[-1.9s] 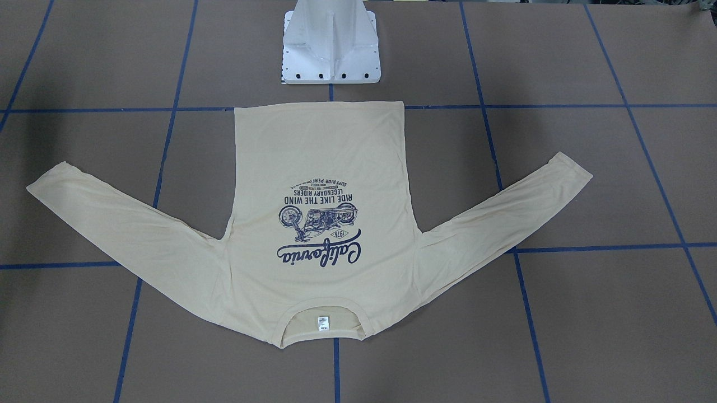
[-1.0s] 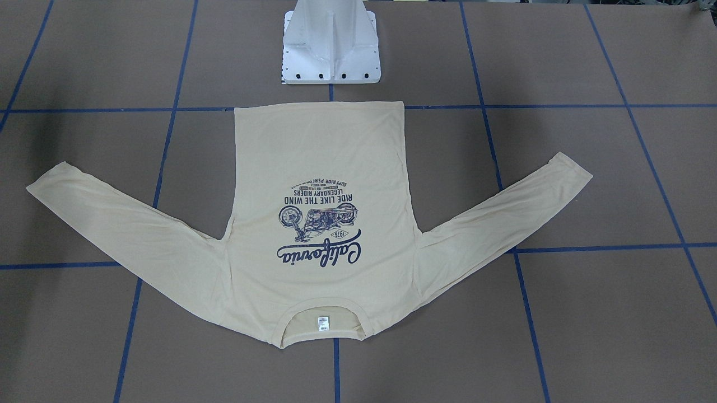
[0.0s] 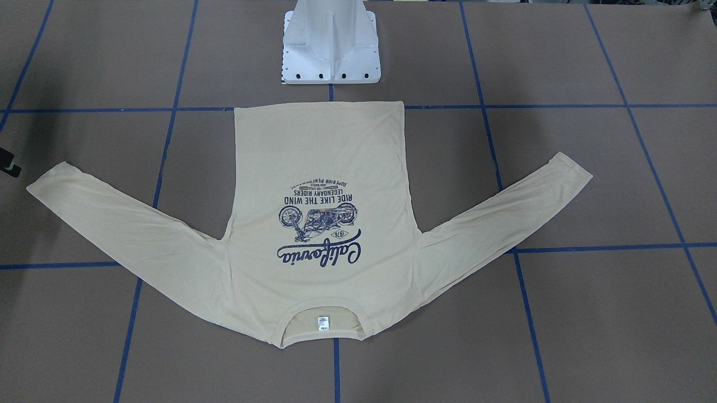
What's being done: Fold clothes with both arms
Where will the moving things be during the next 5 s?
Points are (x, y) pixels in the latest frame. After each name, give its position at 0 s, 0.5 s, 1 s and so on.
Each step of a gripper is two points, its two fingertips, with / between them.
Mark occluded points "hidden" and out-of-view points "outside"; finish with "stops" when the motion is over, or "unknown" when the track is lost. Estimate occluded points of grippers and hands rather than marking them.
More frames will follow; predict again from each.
cream long-sleeve printed shirt: (316, 227) (316, 227) (316, 227) (316, 227) (316, 227) (316, 227) (319, 228) (326, 230) (332, 230) (338, 229) (344, 228)
robot's right gripper: (17, 174)/outside (43, 186)/(9, 185) (45, 196)/(13, 193) (45, 191)/(14, 188) (43, 190)/(22, 188) (39, 187)/(29, 187) (42, 183)/(42, 183) (107, 213)/(107, 213) (258, 224)/(258, 224) (377, 227)/(376, 227) (416, 219)/(415, 219)

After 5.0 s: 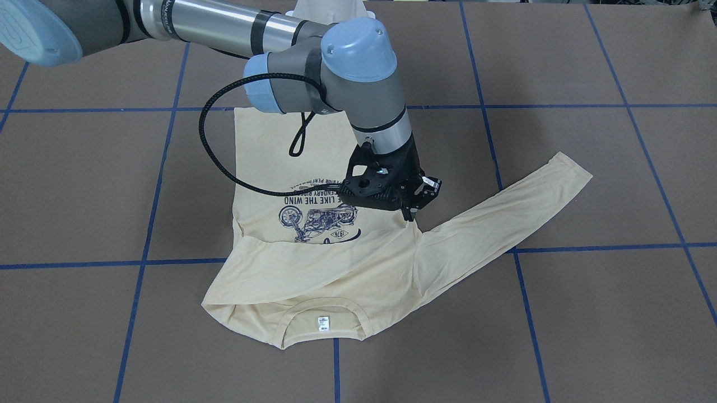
robot's left gripper: outside outside outside outside outside/(687, 142) (641, 177)/(606, 169) (610, 180)/(583, 175) (604, 181)/(586, 178) (599, 180)/(581, 176) (594, 179)/(578, 176) (592, 178)/(580, 176)
robot's right gripper: (417, 219)/(417, 219) (437, 225)/(437, 225) (443, 223)/(443, 223) (458, 226)/(433, 224) (452, 227)/(406, 222) (372, 235)/(331, 227) (331, 233)/(292, 226) stops

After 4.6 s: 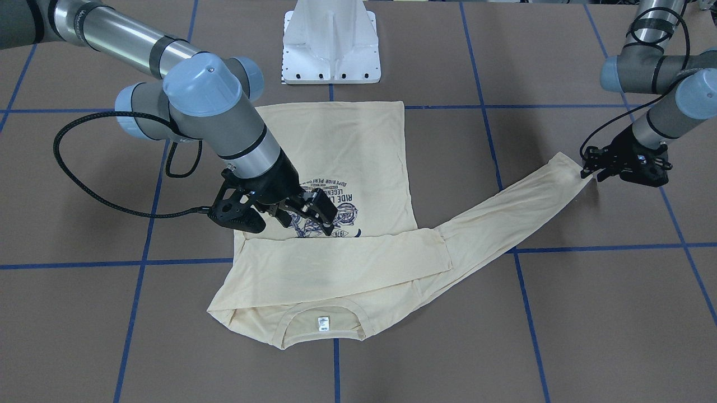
cream long-sleeve printed shirt: (344, 228) (344, 228) (343, 228) (338, 229) (331, 230) (326, 230) stops
robot's left gripper: (594, 179)/(579, 176) (589, 178)/(582, 176) (569, 166)/(569, 166) (505, 174)/(505, 174) (391, 188)/(390, 188) (300, 201)/(300, 200) (252, 203)/(252, 203) (237, 205)/(237, 205) (222, 209)/(222, 209) (215, 216)/(198, 216) (219, 208)/(180, 205)
robot's right gripper: (329, 232)/(290, 225) (330, 232)/(291, 225) (314, 231)/(276, 224) (248, 230)/(212, 223) (183, 222)/(148, 216) (129, 226)/(91, 220) (98, 234)/(59, 228) (94, 238)/(56, 231) (93, 239)/(55, 232) (93, 239)/(55, 232) (113, 232)/(78, 223)

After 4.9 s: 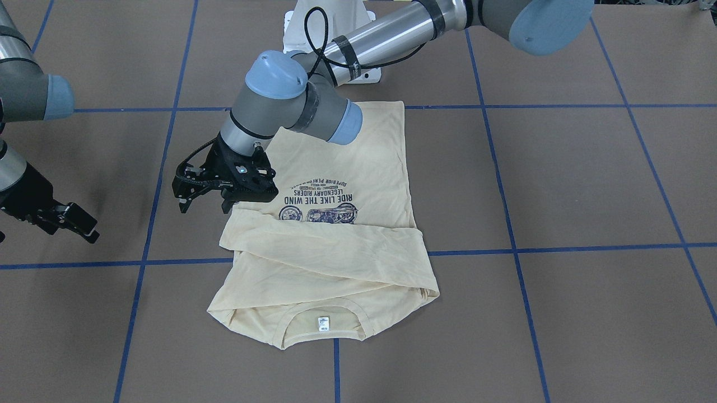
robot's left gripper: (219, 212)/(181, 210) (277, 198)/(241, 192) (388, 189)/(355, 178) (431, 174)/(400, 161) stops
robot's right gripper: (101, 237)/(65, 229) (180, 195)/(151, 183) (234, 135)/(210, 125) (246, 114)/(224, 105) (247, 113)/(227, 105) (247, 114)/(227, 106) (247, 113)/(228, 105) (247, 113)/(228, 105) (247, 113)/(228, 105) (246, 113)/(230, 106) (238, 111)/(238, 111)

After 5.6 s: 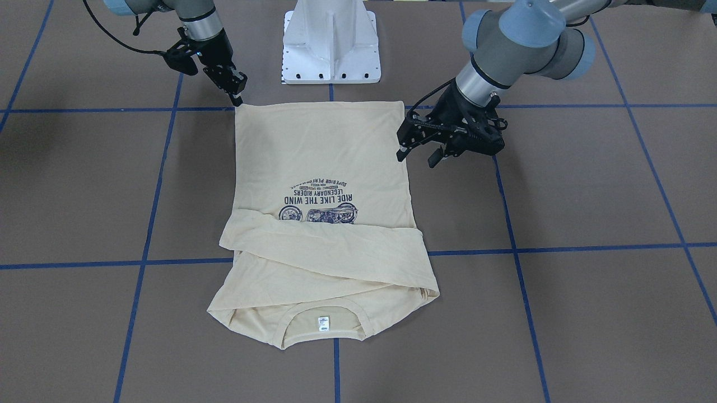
cream long-sleeve printed shirt: (323, 229) (323, 229) (323, 229) (323, 229) (323, 229) (323, 229) (323, 229) (323, 227) (322, 215) (321, 202) (321, 212)
robot's left gripper: (428, 167)/(399, 161) (427, 129)/(405, 129) (411, 106)/(395, 108) (406, 101)/(392, 103) (404, 102)/(393, 103) (404, 102)/(393, 104) (400, 103)/(397, 104) (395, 96)/(395, 96) (397, 74)/(396, 74) (395, 57)/(395, 57) (401, 99)/(400, 99)
robot's right gripper: (239, 105)/(239, 105) (240, 102)/(240, 102) (241, 101)/(241, 101) (241, 101)/(241, 101) (241, 101)/(241, 101) (241, 101)/(241, 101) (241, 101)/(241, 101) (242, 99)/(242, 99) (241, 74)/(241, 74) (236, 69)/(236, 69) (224, 115)/(224, 115)

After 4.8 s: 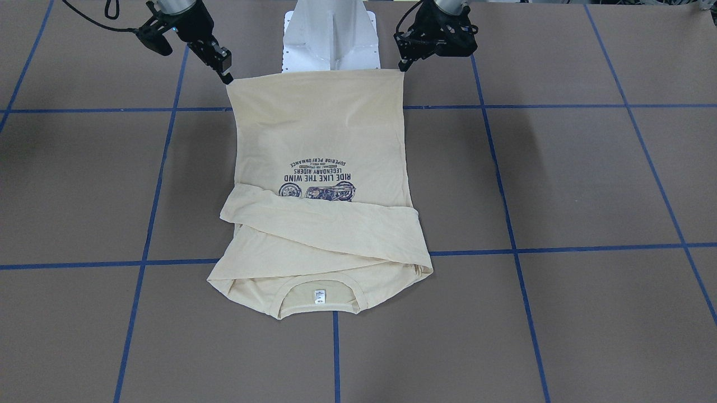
cream long-sleeve printed shirt: (320, 195) (321, 230) (322, 239) (323, 244) (325, 246) stops
robot's left gripper: (398, 68)/(398, 68) (408, 142)/(408, 142) (438, 194)/(438, 194) (445, 240)/(445, 240) (442, 273)/(442, 273) (440, 285)/(440, 285) (439, 284)/(437, 284) (443, 283)/(432, 285) (453, 279)/(442, 280) (461, 278)/(450, 280) (466, 279)/(454, 281)
robot's right gripper: (229, 86)/(229, 86) (219, 154)/(219, 154) (198, 214)/(197, 214) (202, 264)/(201, 264) (207, 290)/(207, 290) (208, 296)/(208, 296) (217, 303)/(207, 296) (221, 307)/(204, 296) (224, 258)/(205, 245) (227, 204)/(209, 189) (238, 195)/(222, 181)

